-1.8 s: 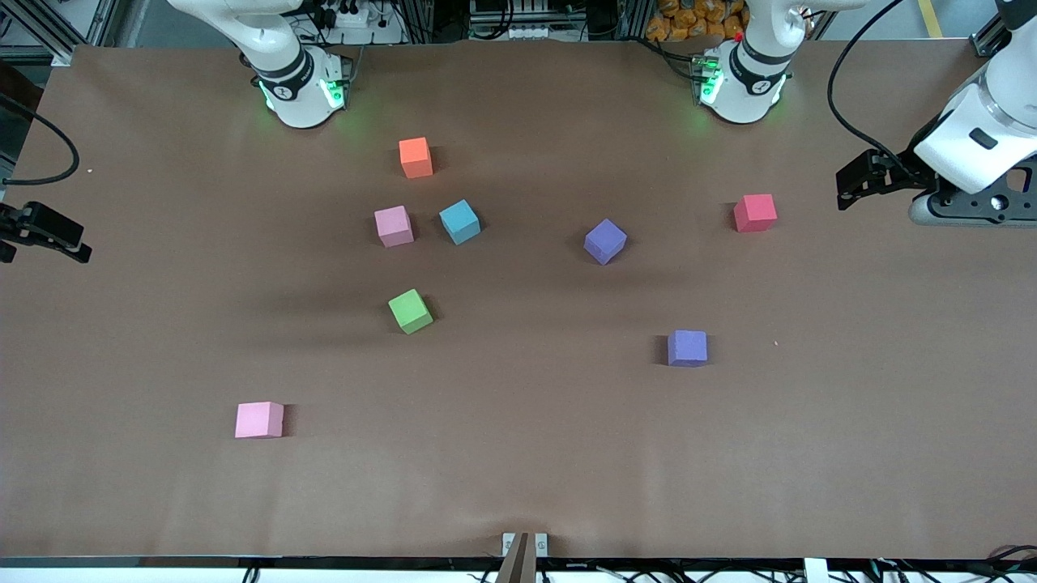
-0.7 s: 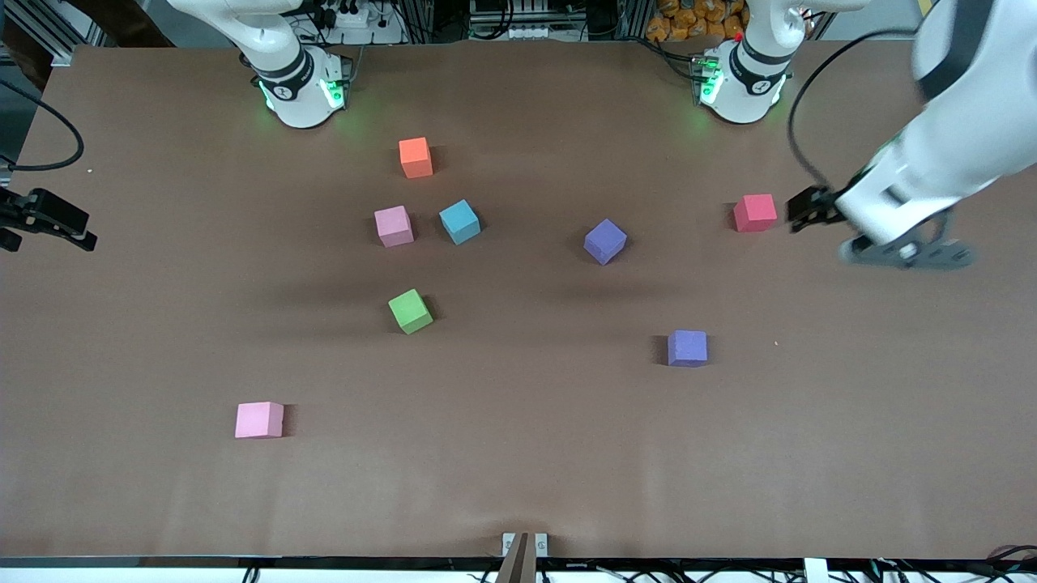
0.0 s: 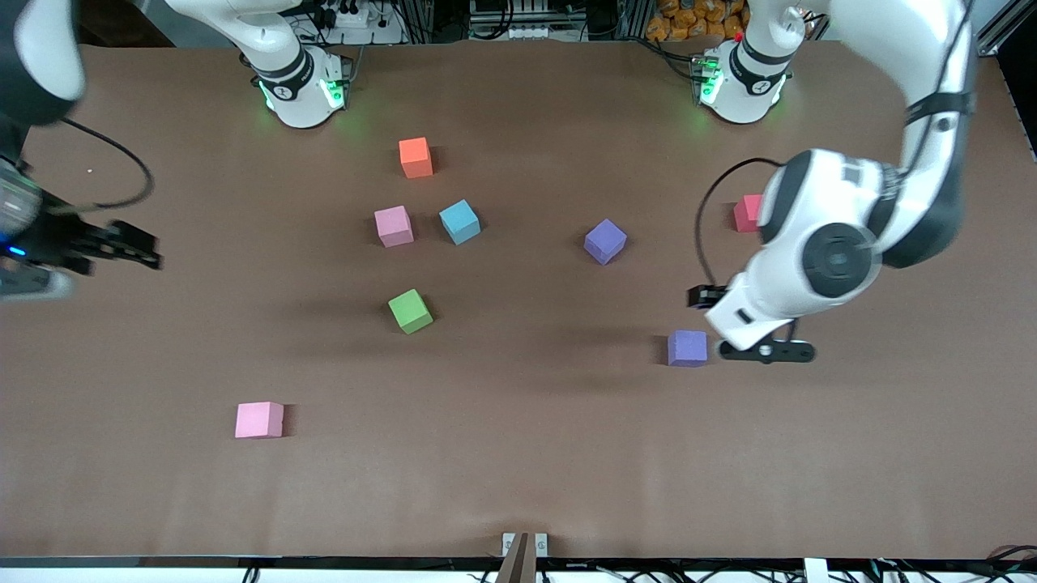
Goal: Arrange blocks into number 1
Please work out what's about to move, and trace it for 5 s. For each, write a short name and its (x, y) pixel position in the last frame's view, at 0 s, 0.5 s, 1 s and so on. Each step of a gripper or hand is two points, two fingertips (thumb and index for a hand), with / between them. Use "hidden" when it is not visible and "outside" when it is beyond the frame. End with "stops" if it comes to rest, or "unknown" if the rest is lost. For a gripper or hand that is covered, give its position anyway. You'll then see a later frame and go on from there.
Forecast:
green block: (410, 311) (410, 311) (410, 311) (410, 311) (410, 311) (410, 311) (410, 311) (430, 299) (465, 279) (502, 256) (507, 257)
robot's left gripper: (701, 304)/(755, 305) (599, 275)/(649, 263) (581, 271)/(628, 258) (601, 301)/(648, 290) (601, 321)/(647, 325) (655, 351)/(702, 362) (676, 356)/(721, 365) (688, 351)/(734, 357) (678, 347)/(724, 352) (674, 347)/(720, 351) (666, 347)/(712, 350)
robot's right gripper: (93, 269)/(157, 264) (227, 306)/(280, 294) (276, 314)/(323, 298) (295, 314)/(337, 292) (369, 313)/(406, 289) (381, 319)/(418, 296) (391, 319)/(427, 296) (396, 318)/(428, 298) (425, 302)/(451, 295) (485, 255)/(510, 250) (492, 255)/(518, 253)

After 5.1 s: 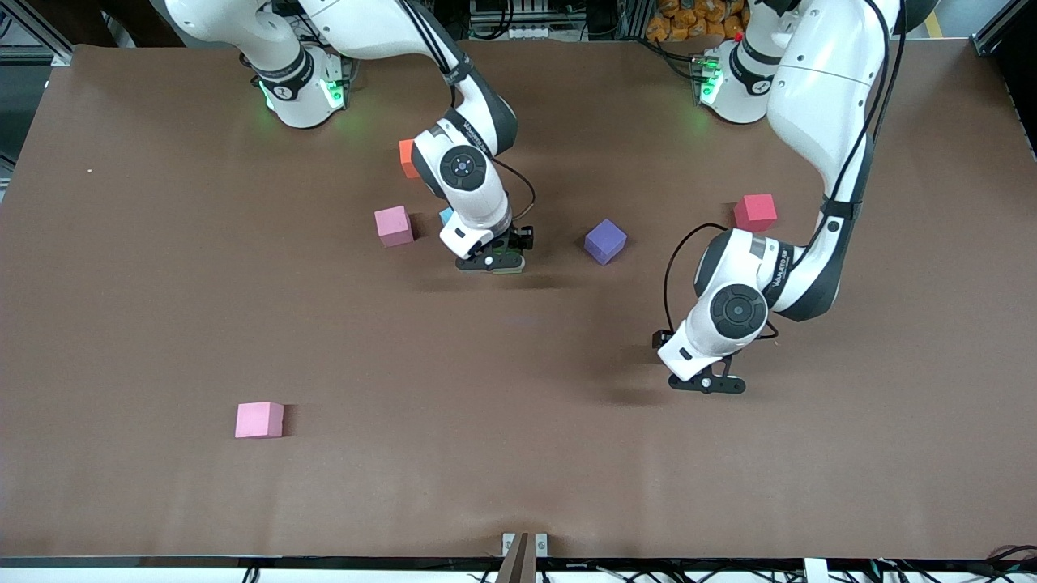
light blue block: (460, 222) hidden hidden (460, 222) (460, 223) (455, 234) (433, 252) (373, 286) (349, 305) (340, 315) (342, 325)
robot's left gripper: (666, 347)/(711, 350) (663, 353)/(707, 355) (665, 354)/(698, 356) (658, 353)/(684, 355) (622, 328)/(649, 329) (577, 275)/(604, 271) (527, 230)/(553, 224) (497, 199)/(522, 193) (474, 198)/(498, 192) (482, 211)/(505, 208) (488, 221)/(512, 220)
robot's right gripper: (492, 255)/(519, 253) (472, 253)/(513, 243) (440, 240)/(477, 222) (437, 232)/(473, 214) (439, 230)/(473, 212) (444, 229)/(466, 219) (420, 250)/(445, 243) (352, 284)/(378, 279) (329, 304)/(357, 300) (323, 312)/(351, 308) (326, 321)/(354, 317)

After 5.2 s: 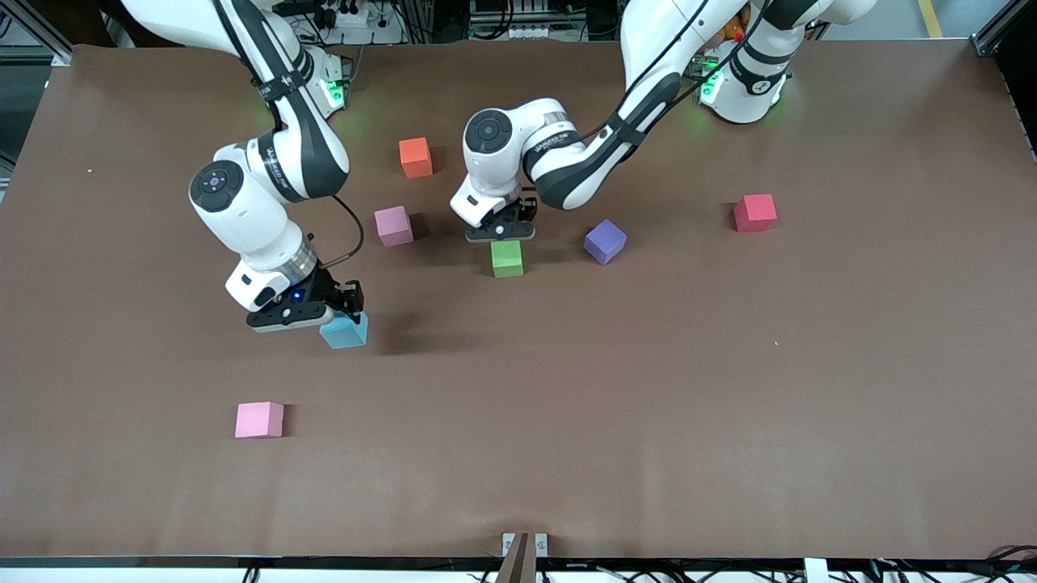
light blue block: (343, 329) (349, 336) (350, 338) (371, 334) (398, 329) (412, 326) (425, 323) (454, 318) (483, 313) (499, 306) (508, 298)
robot's left gripper: (490, 226)/(514, 224) (494, 237)/(517, 237) (492, 242)/(518, 241) (490, 249)/(530, 247) (481, 249)/(523, 247) (491, 240)/(536, 238) (530, 257)/(575, 255) (564, 265)/(609, 261) (610, 276)/(654, 264) (647, 294)/(683, 271) (642, 286)/(676, 260)
robot's right gripper: (328, 325)/(356, 321) (333, 334)/(361, 330) (334, 335)/(362, 331) (354, 332)/(381, 329) (391, 326)/(417, 324) (398, 324)/(424, 322) (411, 320)/(437, 318) (439, 311)/(465, 309) (469, 311)/(495, 310) (483, 304)/(510, 304) (496, 295)/(522, 295)

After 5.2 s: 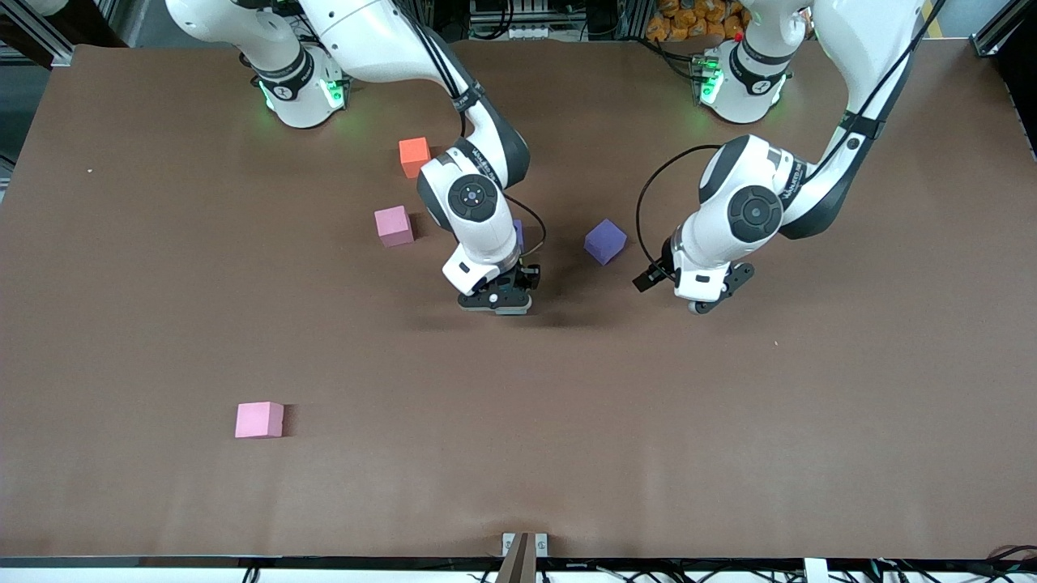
purple block: (604, 241) (604, 241) (604, 241) (604, 241) (604, 241) (604, 241) (604, 241) (598, 241) (584, 239) (553, 227) (523, 216)
robot's left gripper: (641, 283)/(675, 256) (621, 268)/(654, 240) (614, 257)/(646, 230) (603, 251)/(634, 224) (594, 249)/(625, 222) (592, 251)/(622, 225) (591, 258)/(621, 232) (593, 256)/(613, 238) (573, 250)/(593, 234) (523, 227)/(545, 213) (504, 214)/(525, 197)
robot's right gripper: (497, 294)/(522, 293) (493, 291)/(519, 291) (476, 297)/(520, 299) (377, 326)/(421, 333) (348, 285)/(390, 276) (371, 253)/(410, 238) (371, 247)/(409, 232) (370, 241)/(408, 227) (373, 237)/(410, 223) (375, 232)/(410, 221) (381, 230)/(407, 222)

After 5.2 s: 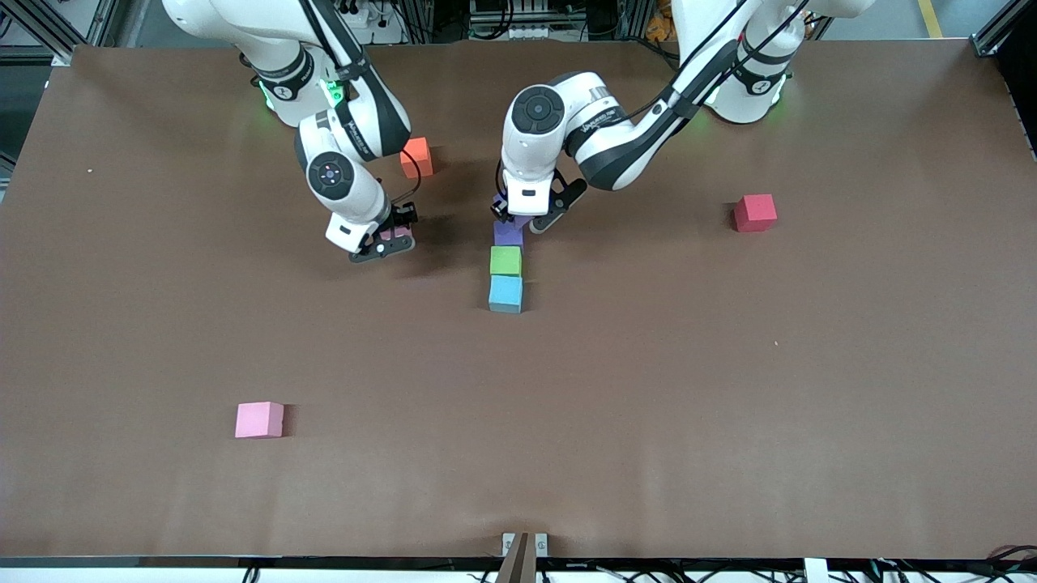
purple block: (514, 212) (514, 200) (512, 179) (510, 182) (509, 185) hidden hidden hidden hidden hidden hidden
pink block: (392, 228) (388, 269) (392, 299) (400, 332) (405, 355) stops
human hand: outside outside outside outside outside outside outside (1030, 253)/(1012, 233) (983, 248)/(964, 239) (1027, 213)/(1002, 206) (1034, 210)/(1020, 204)
robot's left gripper: (507, 217)/(527, 199) (503, 205)/(525, 190) (498, 180)/(523, 174) (504, 177)/(530, 179) (495, 183)/(521, 185) (505, 194)/(531, 193) (499, 194)/(525, 192) (499, 191)/(524, 188) (496, 200)/(521, 196) (494, 212)/(519, 208) (492, 214)/(517, 210)
robot's right gripper: (381, 232)/(406, 225) (372, 267)/(398, 261) (376, 297)/(405, 293) (385, 340)/(414, 337) (389, 349)/(419, 347) (386, 353)/(415, 352) (387, 353)/(416, 351) stops

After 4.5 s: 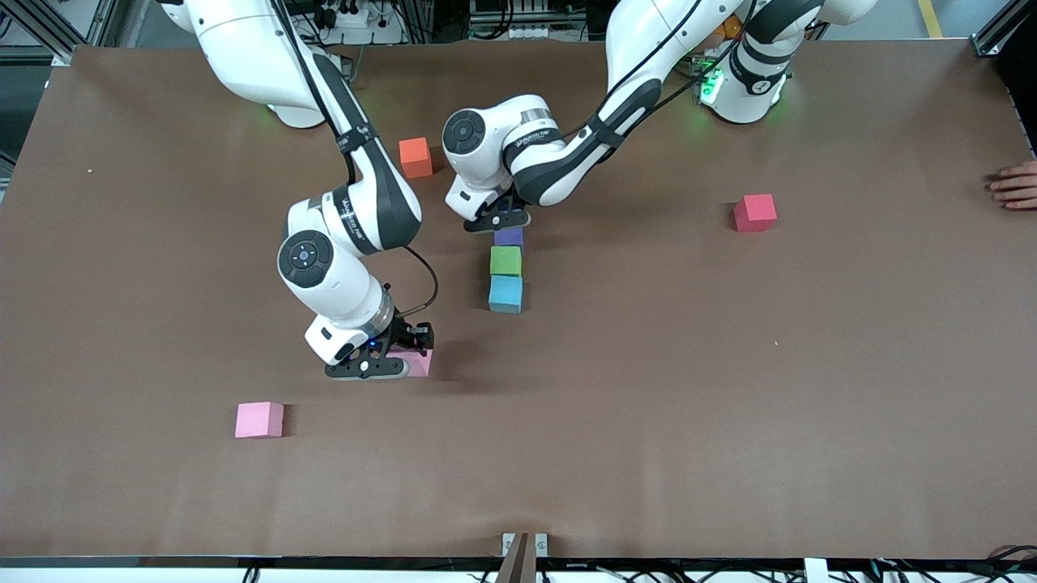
pink block: (412, 358) (412, 358) (412, 358) (412, 358) (413, 359) (421, 358) (444, 350) (453, 346) (430, 356) (379, 351) (405, 347)
human hand: (1027, 212)/(1003, 206) (1034, 210)/(1020, 204) (1035, 209)/(1025, 204) (1034, 209)/(1026, 203) (1030, 209)/(1016, 201) (1030, 207)/(1012, 197) (1034, 205)/(1017, 194) (1033, 206)/(1016, 196) (1032, 207)/(1016, 197) (1031, 202)/(1016, 192) outside
robot's left gripper: (494, 212)/(519, 208) (492, 214)/(517, 210) (487, 206)/(512, 205) (489, 210)/(514, 209) (494, 215)/(519, 214) (497, 219)/(522, 217) (487, 219)/(526, 214) (487, 217)/(527, 210) (490, 210)/(531, 203) (507, 206)/(549, 202) (550, 248)/(596, 250)
robot's right gripper: (394, 355)/(423, 353) (394, 356)/(423, 354) (394, 356)/(423, 354) (395, 356)/(424, 354) (395, 357)/(424, 355) (399, 358)/(428, 356) (425, 348)/(454, 345) (450, 333)/(479, 331) (411, 352)/(439, 355) (354, 347)/(381, 348) (386, 341)/(414, 341)

